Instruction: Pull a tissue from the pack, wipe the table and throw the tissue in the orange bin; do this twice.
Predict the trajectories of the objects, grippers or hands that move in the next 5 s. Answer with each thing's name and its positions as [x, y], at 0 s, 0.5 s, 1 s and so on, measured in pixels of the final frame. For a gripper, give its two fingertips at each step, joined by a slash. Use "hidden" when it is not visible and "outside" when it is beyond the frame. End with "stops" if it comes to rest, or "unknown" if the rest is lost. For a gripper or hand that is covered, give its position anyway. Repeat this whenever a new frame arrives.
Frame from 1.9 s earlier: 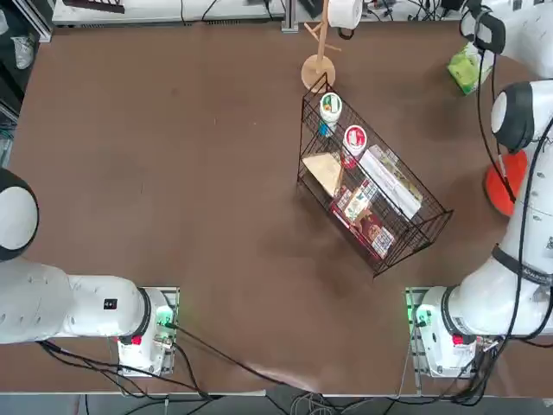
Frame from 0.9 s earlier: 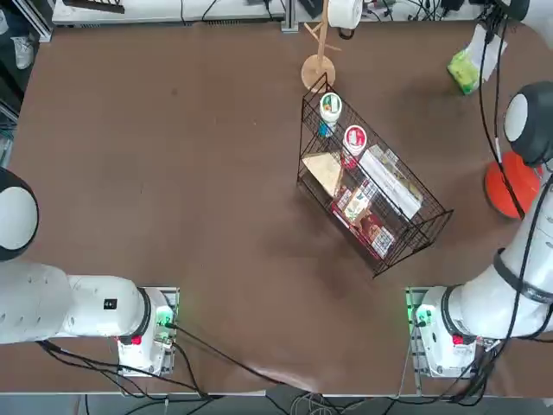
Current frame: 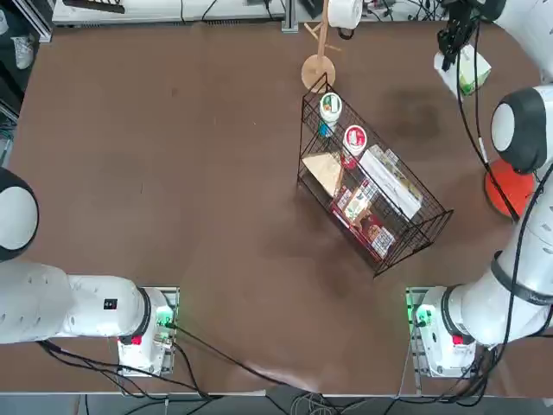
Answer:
white tissue: [448, 73] [421, 102] [410, 116] [412, 120] [411, 123] [408, 125] [407, 126] [408, 125] [406, 126] [408, 126] [415, 125]
right gripper: [444, 69]/[448, 70] [420, 89]/[423, 90] [412, 104]/[416, 105] [418, 113]/[421, 114] [415, 120]/[419, 121] [407, 125]/[411, 126] [407, 128]/[410, 129] [410, 126]/[413, 127] [404, 126]/[408, 127] [405, 126]/[408, 127] [411, 125]/[414, 126]

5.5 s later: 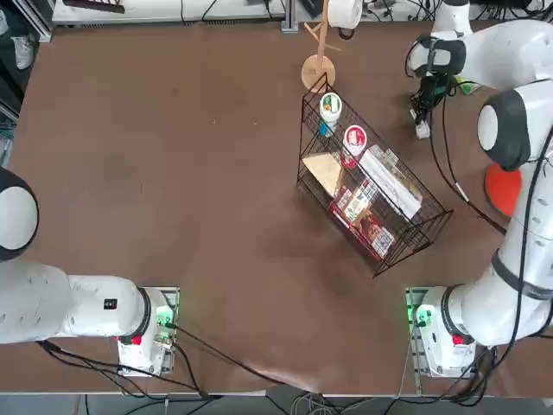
white tissue: [421, 124] [433, 124] [475, 121] [515, 118] hidden hidden hidden hidden hidden hidden hidden
right gripper: [416, 124]/[420, 124] [437, 112]/[441, 113] [480, 102]/[483, 103] [526, 96]/[529, 96] [550, 97]/[551, 97] outside [547, 129]/[550, 129] [543, 139]/[549, 138] [538, 141]/[551, 138] [533, 143]/[551, 138] [532, 123]/[551, 114]

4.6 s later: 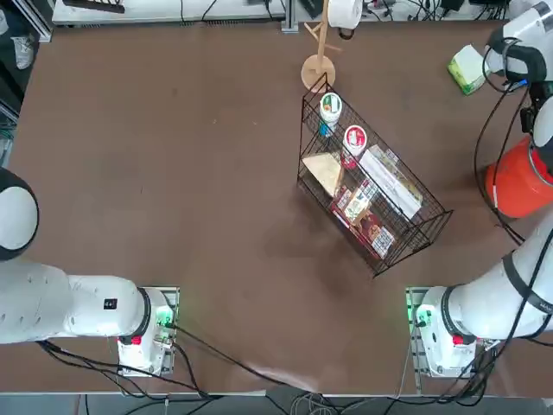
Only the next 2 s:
right gripper: [532, 144]/[551, 138] [528, 110]/[550, 100] [513, 62]/[543, 49] [508, 33]/[537, 21] outside

